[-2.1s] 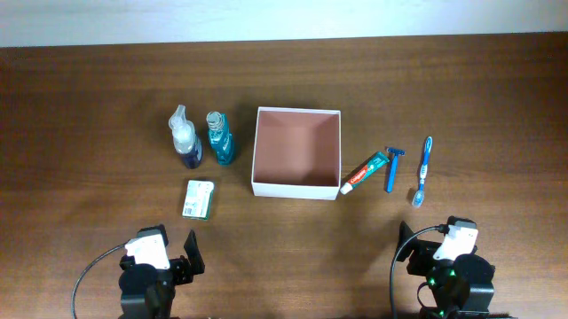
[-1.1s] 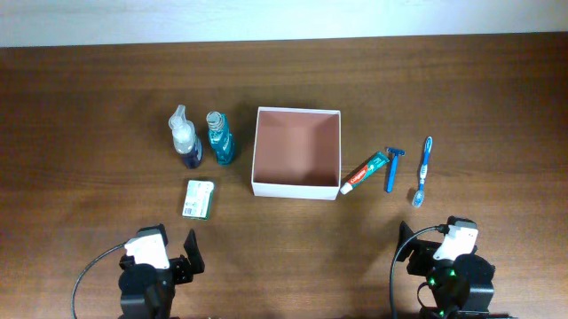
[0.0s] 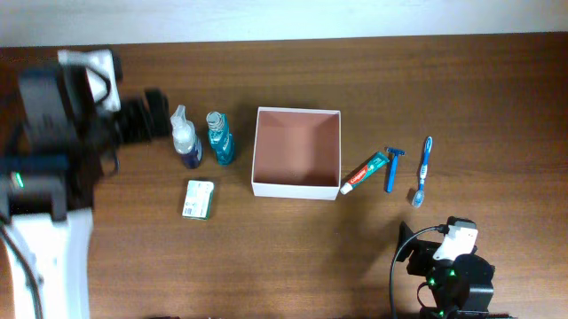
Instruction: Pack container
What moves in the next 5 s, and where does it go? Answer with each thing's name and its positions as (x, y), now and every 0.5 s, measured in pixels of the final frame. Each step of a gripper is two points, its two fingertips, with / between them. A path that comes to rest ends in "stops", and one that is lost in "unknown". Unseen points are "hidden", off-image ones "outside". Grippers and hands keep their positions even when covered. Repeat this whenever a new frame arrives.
teal mouthwash bottle: (220, 139) (220, 139) (220, 139) (221, 139) (231, 137) (269, 124) (304, 118) (316, 131) stops
robot's left gripper: (109, 105)/(164, 96) (178, 90)/(224, 88) (201, 116)/(238, 119) (209, 133)/(241, 133) (219, 136)/(232, 136) (222, 90)/(239, 90) (298, 114)/(314, 118) (312, 128)/(326, 131) (302, 129)/(335, 137) (283, 111)/(327, 125) (134, 90)/(186, 85)

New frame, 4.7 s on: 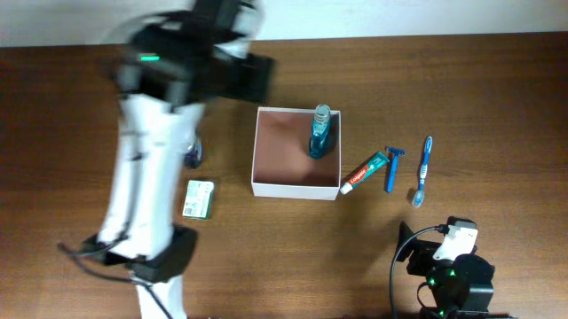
clear soap pump bottle: (186, 139) (186, 139) (186, 139) (187, 139) (200, 131) (221, 118) (264, 122) (285, 125) (290, 128) stops
robot's left gripper: (207, 71)/(261, 79) (143, 106)/(191, 103) (165, 133)/(202, 131) (178, 138)/(199, 137) (179, 143)/(195, 142) (216, 111)/(236, 114) (270, 101)/(289, 107) (276, 116)/(302, 122) (254, 112)/(292, 121) (155, 132)/(202, 132) (170, 187)/(204, 187)

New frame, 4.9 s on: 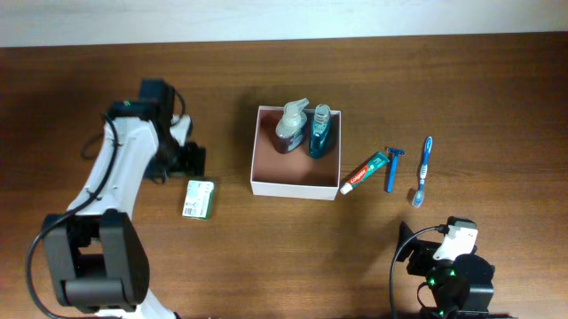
green and white soap box: (198, 199) (198, 199) (198, 199) (193, 178) hidden hidden (293, 158) (293, 167) stops
robot's left gripper: (167, 176)/(201, 175) (180, 197)/(212, 198) (192, 205)/(209, 206) (187, 158)/(207, 160) (271, 134)/(282, 152) (286, 137)/(292, 157) (284, 145)/(291, 170) (271, 129)/(288, 168) (120, 111)/(175, 125) (80, 129)/(137, 124) (82, 130)/(138, 125)
robot's right gripper: (401, 225)/(443, 231) (401, 225)/(443, 231) (401, 225)/(443, 231) (401, 225)/(443, 231) (401, 225)/(443, 231) (401, 225)/(443, 231) (401, 225)/(443, 231) (401, 225)/(443, 231) (401, 225)/(443, 231) (385, 226)/(422, 227) (398, 208)/(437, 214)

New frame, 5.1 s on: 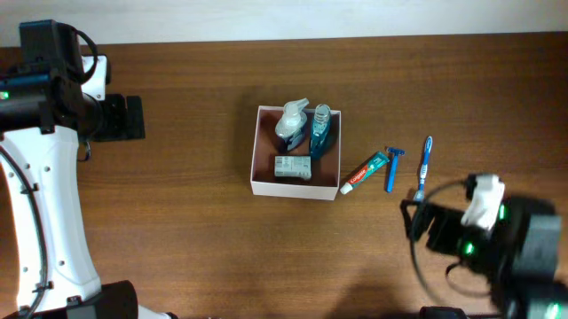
Colgate toothpaste tube: (365, 173) (365, 173) (365, 173) (365, 173) (366, 174) (374, 169) (390, 157) (360, 183) stops
blue disposable razor: (392, 168) (392, 168) (392, 168) (392, 168) (392, 168) (396, 170) (404, 175) stops
robot's right gripper: (403, 205)/(445, 216) (384, 159)/(419, 177) (346, 163)/(376, 177) (352, 175)/(369, 184) (353, 179)/(367, 186) (368, 189)/(372, 191) (379, 165)/(387, 167) (332, 179)/(348, 174) (369, 157)/(389, 166) (351, 181)/(370, 193) (354, 189)/(359, 192)

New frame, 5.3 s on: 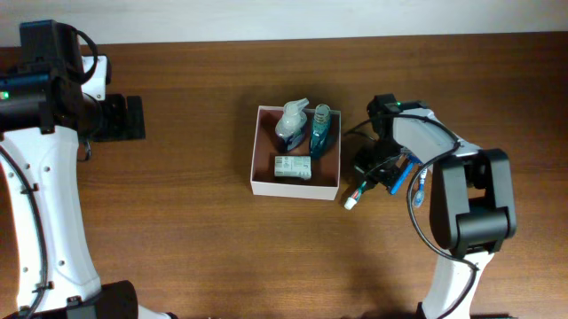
Colgate toothpaste tube: (365, 184) (373, 163) hidden hidden (300, 183) stops
robot's right gripper: (360, 189)/(360, 190) (368, 163)/(368, 164) (320, 172)/(320, 171) (306, 162)/(306, 161) (312, 166)/(345, 135) (403, 143)/(442, 159) (389, 160)/(413, 175) (385, 173)/(402, 185) (393, 182)/(395, 183) (386, 155)/(387, 155) (309, 186)/(309, 186)

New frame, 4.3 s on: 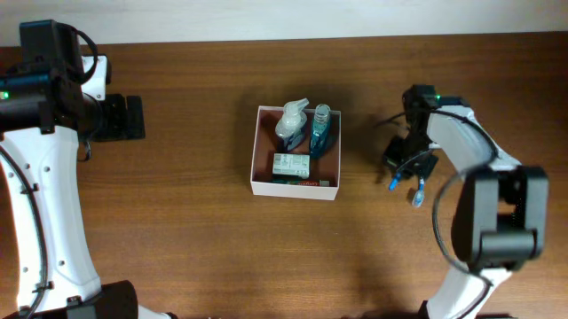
blue disposable razor: (401, 169) hidden hidden hidden hidden (300, 167) (300, 167) (300, 167) (300, 167) hidden hidden
blue and white toothbrush: (423, 172) (423, 172) (423, 172) (423, 172) (423, 172) (423, 172) (423, 172) (424, 172) (427, 176) (391, 174) (318, 163)
robot's right gripper: (394, 176)/(394, 176) (335, 166)/(335, 166) (299, 181)/(299, 180) (309, 182)/(315, 159) (323, 136)/(368, 113) (439, 120)/(482, 144) (419, 161)/(450, 176) (416, 167)/(437, 177) (424, 177)/(426, 178) (406, 153)/(406, 153) (313, 179)/(313, 179)

